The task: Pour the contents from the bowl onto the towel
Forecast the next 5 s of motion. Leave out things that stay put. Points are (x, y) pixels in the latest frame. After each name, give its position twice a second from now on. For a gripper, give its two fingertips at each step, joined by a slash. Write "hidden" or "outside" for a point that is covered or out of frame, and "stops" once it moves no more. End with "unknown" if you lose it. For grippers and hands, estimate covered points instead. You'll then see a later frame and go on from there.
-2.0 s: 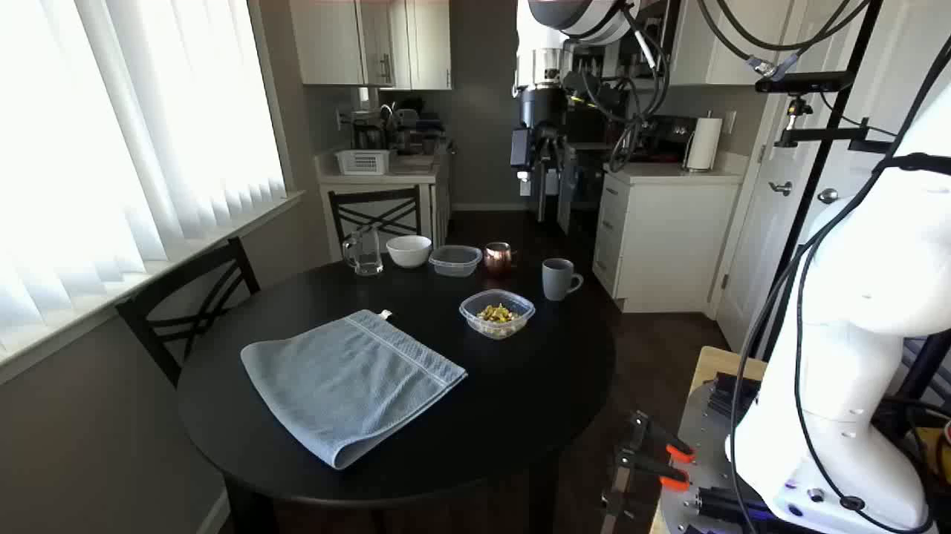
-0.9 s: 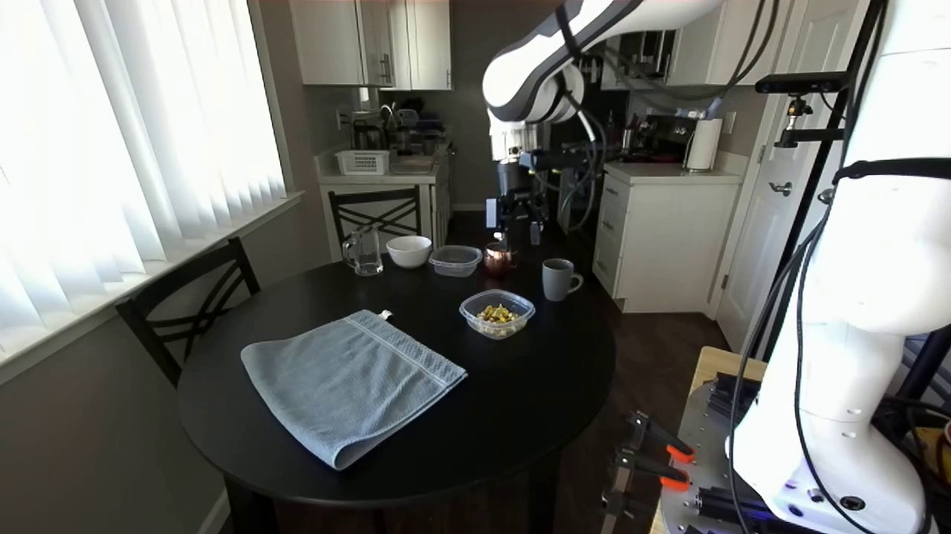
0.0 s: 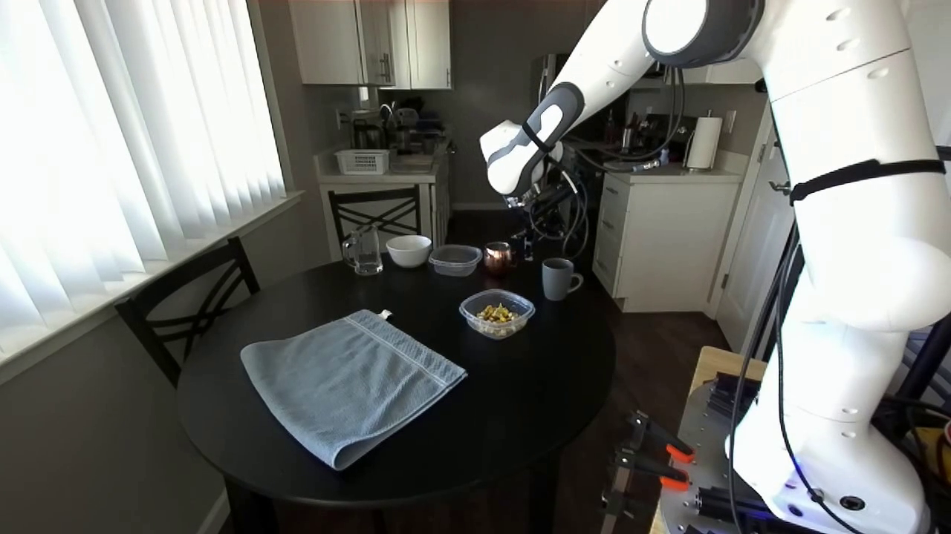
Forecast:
gripper: (561, 247)/(538, 265) (559, 247)/(536, 266) (550, 251)/(527, 270) (538, 263)/(518, 282) (537, 263)/(521, 282) (527, 264)/(516, 283) (533, 260)/(527, 278) (532, 261)/(531, 277) (528, 274)/(527, 289) (522, 279)/(516, 294) (521, 285)/(513, 299)

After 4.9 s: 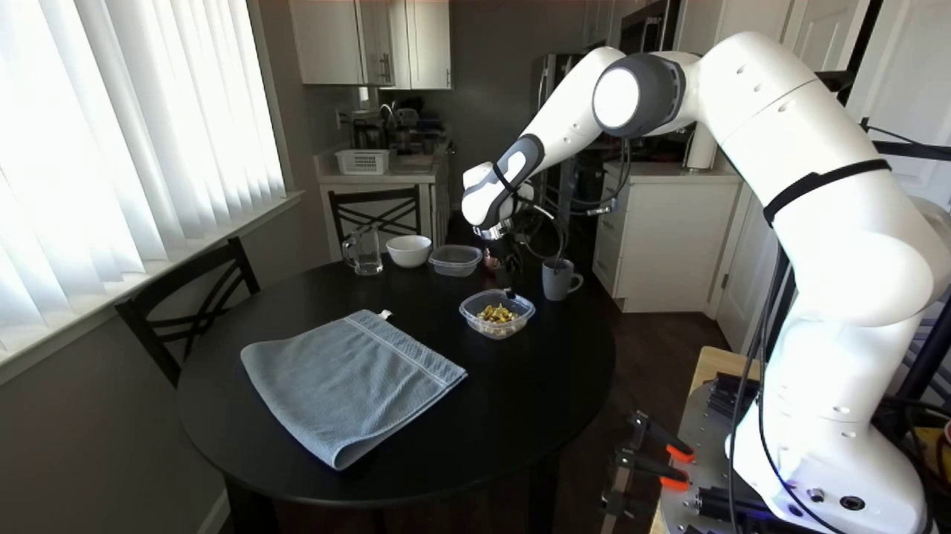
clear plastic bowl: (496, 313) (496, 313) (501, 312) (506, 312) (507, 302) (510, 290) (482, 281) (434, 279) (410, 282) (405, 286) (400, 285)
small yellow food pieces: (498, 317) (498, 317) (503, 317) (509, 317) (509, 309) (511, 298) (483, 290) (434, 291) (411, 296) (407, 300) (401, 314)
gripper: (521, 283)/(513, 297) (520, 292)/(515, 301) (519, 298)/(517, 300) (519, 294)/(518, 296) (518, 281)/(517, 282) (520, 261)/(519, 263) (497, 255)/(497, 256) (448, 245)/(445, 247) (417, 252)/(415, 254) stops

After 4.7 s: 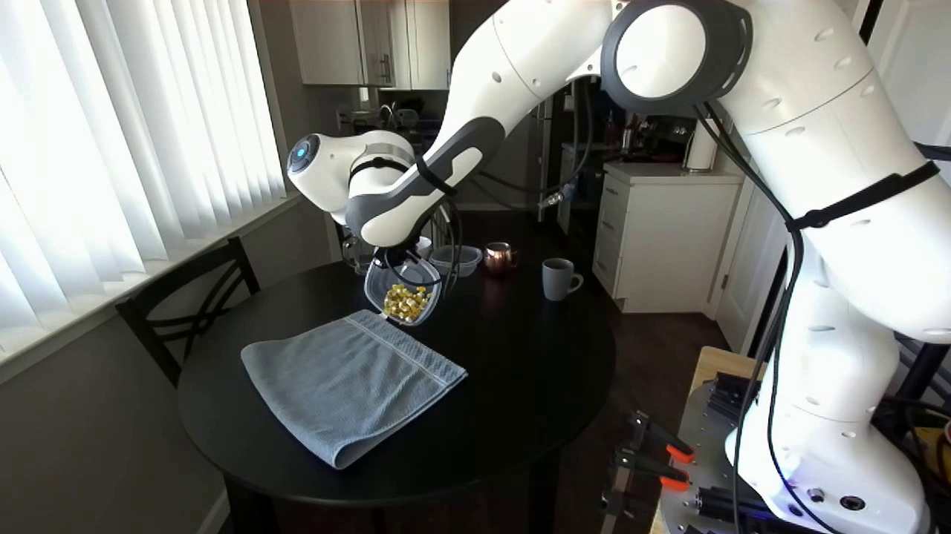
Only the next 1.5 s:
small yellow food pieces: (406, 301) (399, 320) (391, 339) (385, 356)

